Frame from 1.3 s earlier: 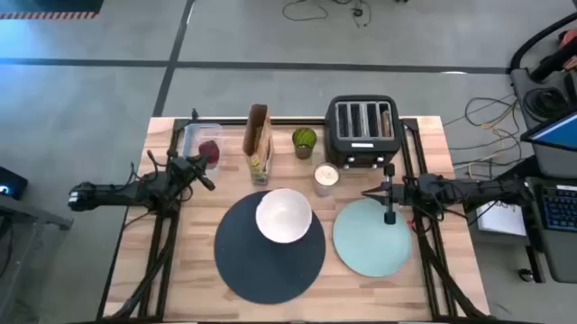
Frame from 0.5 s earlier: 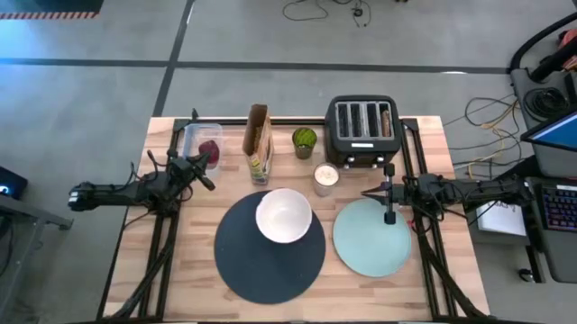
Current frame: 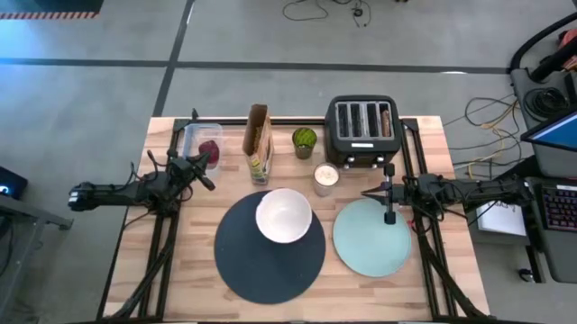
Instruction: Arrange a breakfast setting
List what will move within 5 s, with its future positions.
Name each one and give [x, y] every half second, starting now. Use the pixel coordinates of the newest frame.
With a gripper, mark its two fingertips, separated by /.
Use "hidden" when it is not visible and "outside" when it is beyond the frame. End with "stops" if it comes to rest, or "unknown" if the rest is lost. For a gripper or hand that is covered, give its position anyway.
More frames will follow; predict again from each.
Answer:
robot's left gripper: [211, 152]/[211, 152] [211, 152]/[211, 152] [211, 152]/[211, 152] [218, 157]/[218, 157] [222, 166]/[222, 166] [250, 171]/[250, 171] [244, 195]/[244, 195] [254, 202]/[254, 202] [255, 195]/[255, 196] [245, 177]/[255, 187] [243, 173]/[256, 183]
robot's right gripper: [360, 196]/[360, 196] [360, 196]/[360, 196] [360, 196]/[360, 196] [362, 195]/[362, 195] [363, 186]/[363, 186] [365, 166]/[365, 166] [362, 156]/[362, 156] [356, 160]/[356, 160] stops

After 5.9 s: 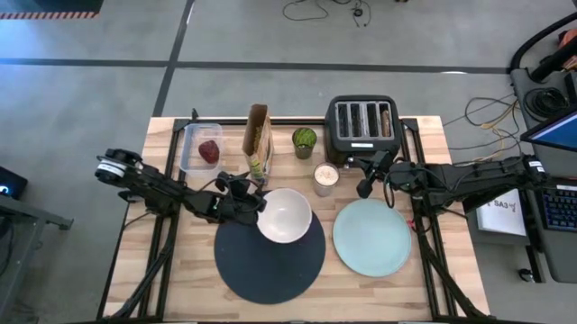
orange panda cereal box: [259, 148] [259, 148] [257, 147] [254, 149] [252, 151] [252, 151] [253, 151] [252, 149] [253, 157] [255, 170] [257, 182]
robot's left gripper: [250, 173]/[263, 181] [250, 168]/[263, 176] [249, 163]/[262, 169] [244, 164]/[250, 168] [236, 168]/[246, 176] [236, 169]/[246, 178] [239, 171]/[247, 177] [243, 172]/[246, 174] [243, 158]/[246, 161] [230, 166]/[232, 170] [217, 191]/[217, 195]

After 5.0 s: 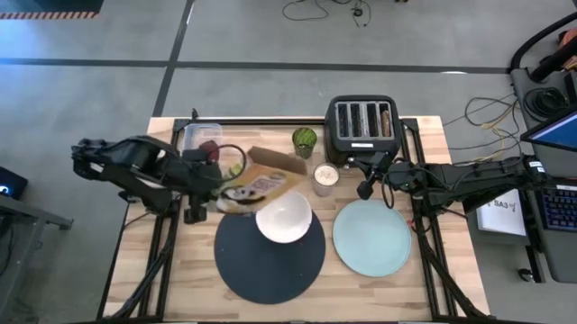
orange panda cereal box: [257, 183] [241, 202] [230, 222] [229, 230] [230, 230] [231, 229] [236, 228] [238, 227] stops
robot's left gripper: [217, 192]/[217, 196] [208, 214]/[208, 217] [197, 231]/[198, 234] [203, 238]/[204, 241] [205, 235]/[207, 237] [208, 233]/[210, 236] [212, 233]/[213, 236] stops

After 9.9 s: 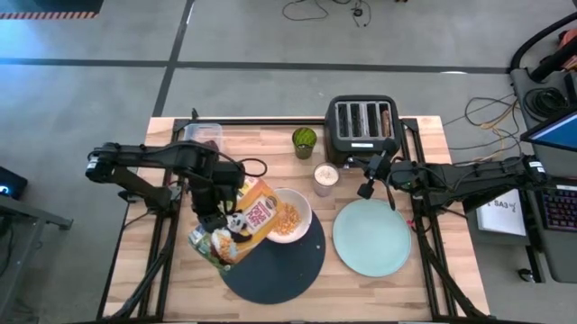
orange panda cereal box: [235, 223] [234, 226] [230, 228] [233, 228] [233, 231] [232, 225] [231, 228] [235, 216] [257, 185] [268, 149] [265, 125]
robot's left gripper: [210, 228]/[211, 230] [208, 231]/[208, 232] [213, 233]/[214, 235] [207, 232]/[208, 233] [205, 235]/[206, 236] [207, 232]/[208, 233] [206, 232]/[207, 233] [208, 223]/[209, 225] [223, 199]/[223, 201] [238, 167]/[238, 168] [249, 144]/[250, 145]

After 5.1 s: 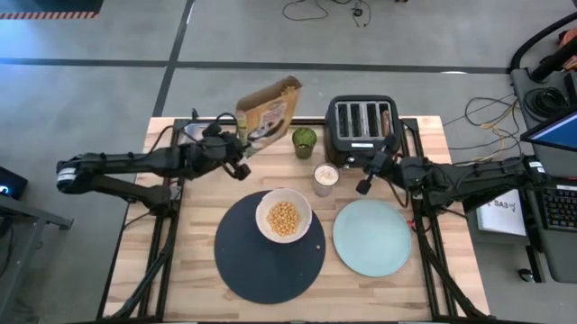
robot's left gripper: [247, 141]/[249, 143] [245, 145]/[246, 146] [246, 147]/[247, 149] [246, 146]/[247, 148] [245, 150]/[247, 152] [245, 151]/[247, 153] [242, 152]/[248, 158] [235, 151]/[243, 160] [238, 151]/[244, 163] [220, 129]/[229, 141] [217, 129]/[227, 140]
robot's right gripper: [350, 150]/[350, 150] [361, 122]/[361, 122] [365, 113]/[365, 113] [366, 111]/[366, 111] [366, 111]/[366, 111] [367, 110]/[367, 110] [366, 112]/[366, 112] [363, 114]/[363, 114] [336, 123]/[336, 123] [324, 129]/[324, 129] [304, 132]/[304, 132]

